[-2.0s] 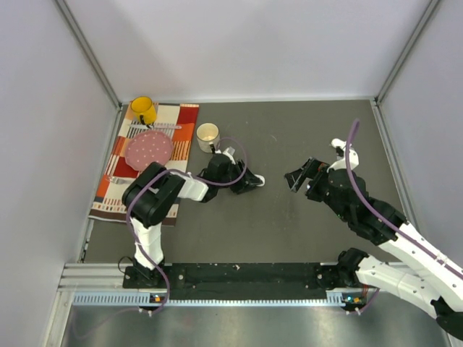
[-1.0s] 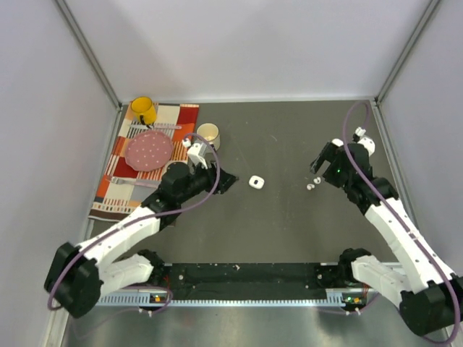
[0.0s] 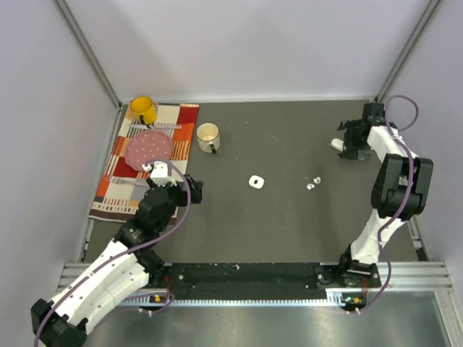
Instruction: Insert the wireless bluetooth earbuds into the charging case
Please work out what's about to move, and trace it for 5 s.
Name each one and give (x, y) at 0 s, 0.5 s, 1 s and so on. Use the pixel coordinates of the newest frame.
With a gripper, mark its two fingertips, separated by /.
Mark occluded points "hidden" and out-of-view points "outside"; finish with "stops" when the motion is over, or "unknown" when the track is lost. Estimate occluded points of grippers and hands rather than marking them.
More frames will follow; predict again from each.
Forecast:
white oval charging case: (338, 144) (338, 144) (338, 142) (337, 142) (337, 140) (336, 137) (311, 148) (291, 158) (274, 166) (268, 166) (268, 166)
robot's left gripper: (177, 183)/(201, 182) (172, 180)/(196, 179) (173, 181)/(197, 179) (176, 182)/(200, 180) (177, 181)/(200, 179) (185, 183)/(206, 180) (202, 173)/(220, 179) (219, 171)/(235, 180) (233, 169)/(248, 179) (251, 169)/(263, 178) (262, 168)/(269, 173)
robot's right gripper: (339, 132)/(339, 155) (347, 133)/(341, 151) (345, 135)/(340, 150) (342, 139)/(339, 149) (340, 144)/(338, 151) (340, 134)/(339, 142) (317, 147)/(317, 154) (304, 157)/(303, 163) (279, 161)/(279, 168) (272, 161)/(272, 167) (271, 161)/(271, 168)

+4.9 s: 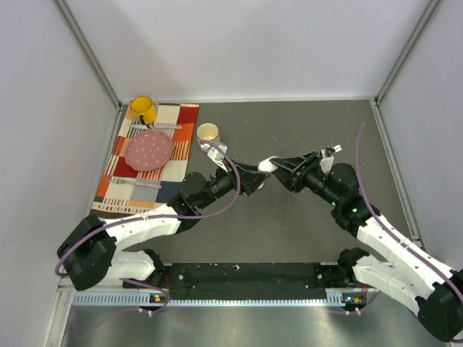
white oval charging case: (268, 166) (268, 166) (268, 170) (256, 172) stops
robot's left gripper: (262, 168)/(269, 173) (265, 167)/(268, 169) (266, 171)/(269, 174) (250, 173)/(253, 178) (249, 174)/(253, 179) (250, 175)/(254, 180) (251, 175)/(254, 180) (247, 169)/(257, 184) (235, 170)/(249, 188) (247, 169)/(257, 187) (253, 168)/(260, 185)
robot's right gripper: (271, 161)/(271, 168) (271, 163)/(271, 169) (270, 155)/(274, 171) (261, 160)/(266, 172) (258, 164)/(259, 177) stops

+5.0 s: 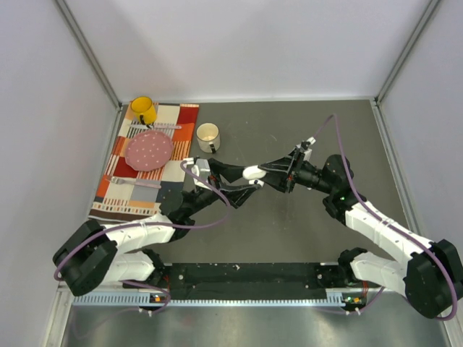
robot's left gripper: (253, 168)/(260, 184) (254, 168)/(260, 180) (255, 169)/(261, 180) (257, 170)/(261, 179) (256, 167)/(262, 178) (257, 168)/(263, 179) (258, 169)/(263, 178) (257, 168)/(263, 178) (259, 168)/(262, 175) (260, 170)/(263, 175) (252, 177)/(255, 183)
robot's right gripper: (259, 168)/(258, 175) (259, 167)/(258, 175) (259, 168)/(258, 175) (259, 168)/(257, 175) (259, 169)/(257, 176) (259, 169)/(257, 176) (259, 168)/(257, 176) (259, 168)/(257, 175) (259, 168)/(258, 175) (259, 168)/(258, 175) (262, 157)/(265, 165)

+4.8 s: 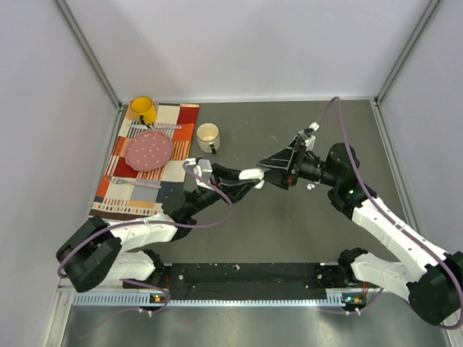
white oval charging case: (251, 175) (246, 181) (243, 184) (243, 185) (243, 186) (241, 187) (235, 189) (230, 188) (225, 187) stops
robot's left gripper: (256, 173)/(259, 178) (249, 180)/(252, 186) (249, 182)/(252, 189) (249, 182)/(252, 189) (250, 184)/(252, 190) (249, 188)/(250, 195) (242, 187)/(244, 195) (234, 186)/(236, 194) (231, 184)/(233, 192) stops
robot's right gripper: (258, 162)/(259, 173) (259, 169)/(268, 169) (249, 182)/(261, 179) (247, 187)/(260, 183) (248, 185)/(261, 182) (245, 173)/(260, 171) (255, 158)/(272, 160) (300, 164)/(311, 172) (321, 179)/(326, 185) (322, 185)/(324, 188) (321, 185)/(322, 188)

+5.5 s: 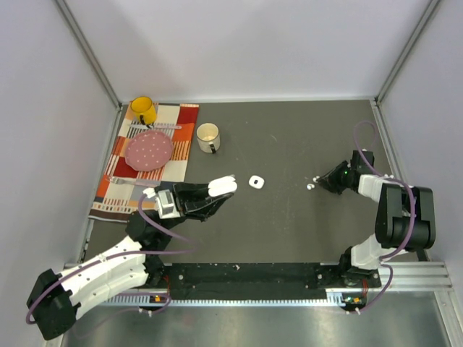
white oval charging case: (222, 187) (224, 186) (226, 186) (229, 185) (232, 185) (235, 184) (235, 186) (238, 189) (241, 191) (243, 191) (244, 195)
white earbud: (316, 179) (315, 178) (313, 173) (310, 152) (310, 147) (305, 150) (294, 154) (274, 170) (260, 185) (255, 198) (249, 206)
robot's left gripper: (229, 183)/(232, 191) (231, 183)/(234, 191) (232, 183)/(236, 191) (234, 182)/(238, 190) (237, 182)/(240, 189) (241, 182)/(244, 189) (239, 182)/(242, 189) (243, 187)/(245, 195) (247, 192)/(248, 200) stops
robot's right gripper: (319, 181)/(320, 183) (318, 178)/(318, 178) (317, 175)/(317, 175) (313, 152)/(313, 152) (312, 145)/(312, 145) (306, 152)/(306, 152) (296, 149)/(296, 149) (283, 171)/(283, 171) (261, 186)/(261, 186) (261, 193)/(261, 193) (250, 204)/(250, 204)

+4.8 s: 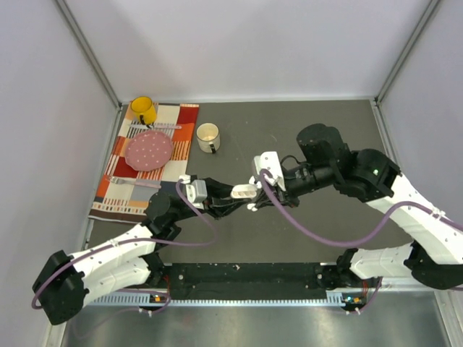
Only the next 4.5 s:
robot's left gripper: (249, 190)/(251, 198) (251, 198)/(252, 206) (252, 201)/(252, 209) (252, 198)/(253, 205) (252, 190)/(254, 197) (251, 190)/(253, 197) (251, 189)/(253, 196) (251, 190)/(253, 197) (250, 188)/(253, 194) (247, 178)/(250, 184)
robot's right gripper: (255, 205)/(255, 205) (249, 202)/(249, 202) (250, 197)/(250, 197) (247, 190)/(247, 190) (246, 186)/(246, 186) (245, 184)/(245, 184) (247, 185)/(247, 185) (244, 188)/(244, 188) (242, 188)/(242, 188) (240, 198)/(240, 198)

